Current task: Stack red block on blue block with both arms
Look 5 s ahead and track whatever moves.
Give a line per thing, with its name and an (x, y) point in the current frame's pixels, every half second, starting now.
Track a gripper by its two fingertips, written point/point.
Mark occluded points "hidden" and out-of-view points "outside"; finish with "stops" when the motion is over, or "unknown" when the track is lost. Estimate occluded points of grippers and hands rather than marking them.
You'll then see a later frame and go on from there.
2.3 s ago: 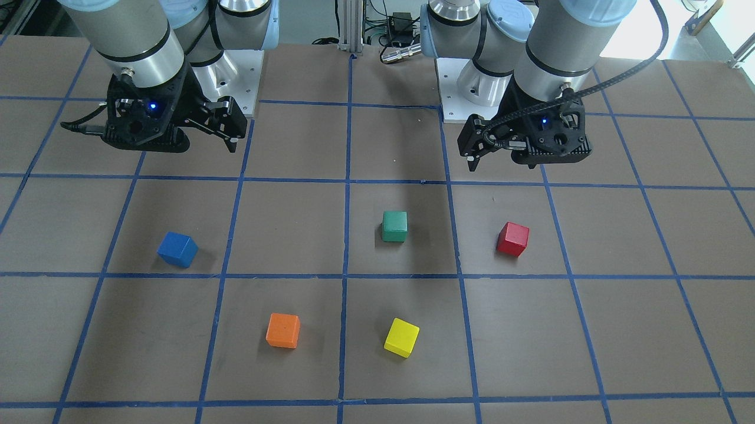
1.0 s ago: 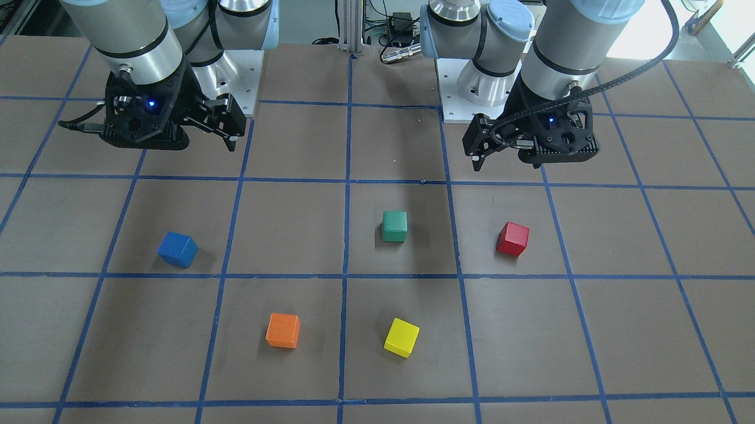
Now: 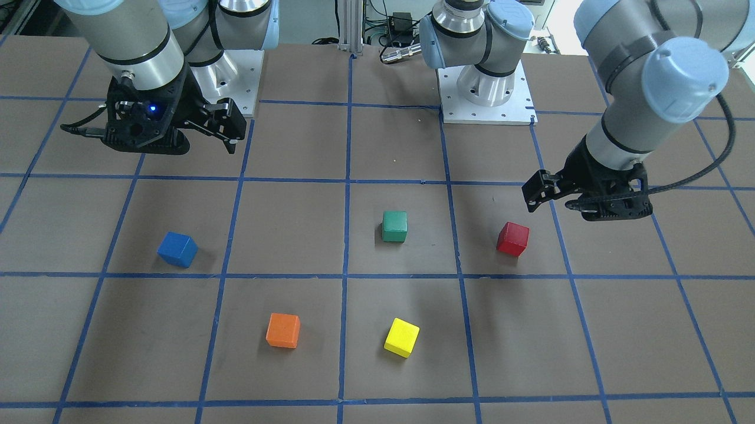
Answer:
red block: (512, 239) (512, 239) (512, 239) (511, 239) (505, 238) (499, 237) (447, 231) (398, 228) (372, 232) (346, 236) (337, 237)
robot's left gripper: (578, 203)/(531, 206) (562, 221)/(518, 219) (543, 229)/(503, 223) (534, 238)/(498, 230) (528, 241)/(505, 236) (520, 237)/(494, 232) (461, 226)/(434, 223) (396, 220)/(370, 218) (363, 226)/(338, 223) (355, 234)/(331, 232) (354, 234)/(329, 231)
robot's right gripper: (232, 150)/(174, 147) (233, 152)/(176, 148) (235, 152)/(179, 149) (236, 153)/(181, 150) (235, 155)/(179, 152) (233, 156)/(177, 153) (225, 157)/(168, 154) (209, 160)/(152, 154) stops

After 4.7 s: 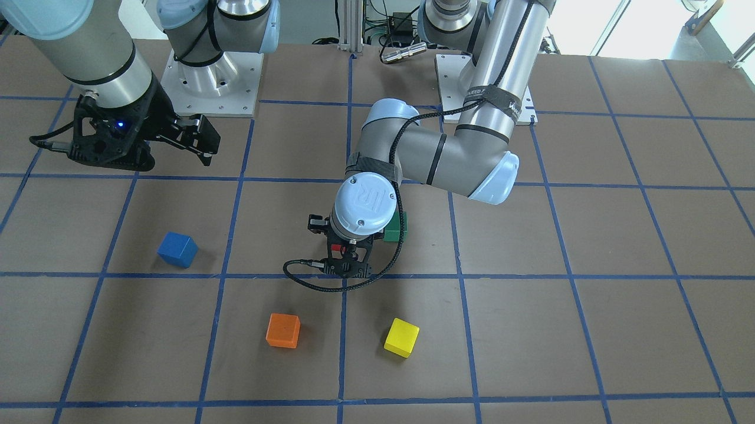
robot's left gripper: (355, 234)/(331, 232) (355, 234)/(326, 230) (370, 230)/(327, 226) (423, 218)/(373, 217) (503, 214)/(450, 212) (532, 203)/(478, 203) (533, 200)/(480, 202) stops
robot's right gripper: (208, 162)/(151, 156) (208, 162)/(151, 156) (208, 161)/(151, 155) (213, 163)/(157, 158) (239, 172)/(184, 170) (276, 191)/(224, 193) (297, 198)/(247, 200) (326, 210)/(280, 214) (350, 216)/(307, 226) (350, 219)/(310, 230) (350, 224)/(312, 235)

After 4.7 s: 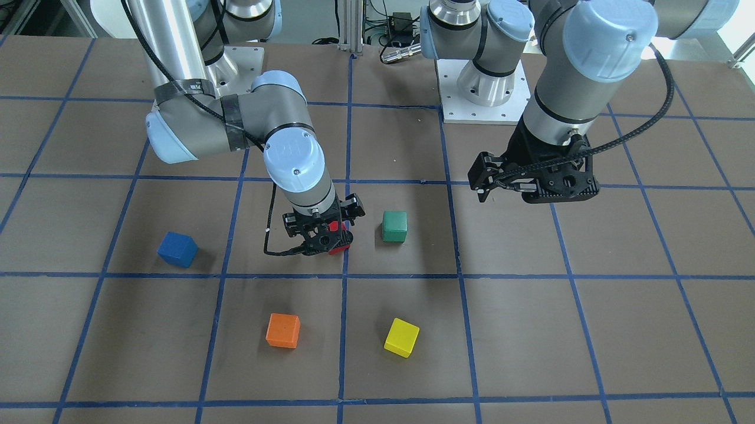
red block: (335, 236) (335, 236) (335, 236) (336, 236) (335, 236) (326, 239) (249, 246) (197, 249) (169, 246) (163, 243) (164, 243)
robot's right gripper: (350, 221)/(311, 233) (350, 225)/(313, 235) (353, 224)/(324, 232) (354, 226)/(325, 235) (351, 232)/(327, 239) (339, 236)/(313, 241) (268, 240)/(239, 240) (208, 249)/(179, 245) (181, 244)/(154, 239) stops

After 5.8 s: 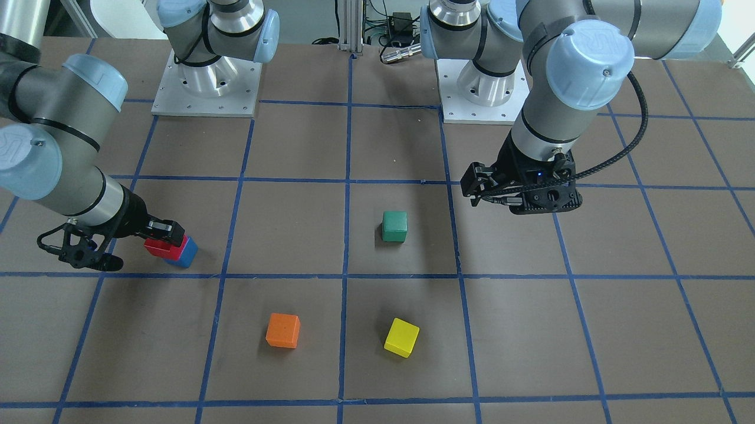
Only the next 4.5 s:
robot's left gripper: (524, 198)/(475, 202) (524, 198)/(475, 202) (524, 198)/(475, 202) (524, 198)/(475, 202) (525, 197)/(476, 201) (530, 185)/(479, 189) (533, 157)/(482, 161) (545, 138)/(491, 143) (546, 152)/(492, 159) (536, 157)/(483, 163)
robot's right gripper: (179, 243)/(154, 237) (183, 241)/(158, 235) (181, 241)/(156, 236) (182, 245)/(155, 239) (178, 246)/(135, 236) (161, 234)/(109, 225) (211, 201)/(153, 198) (239, 164)/(179, 163) (257, 142)/(198, 143) (264, 135)/(205, 139)

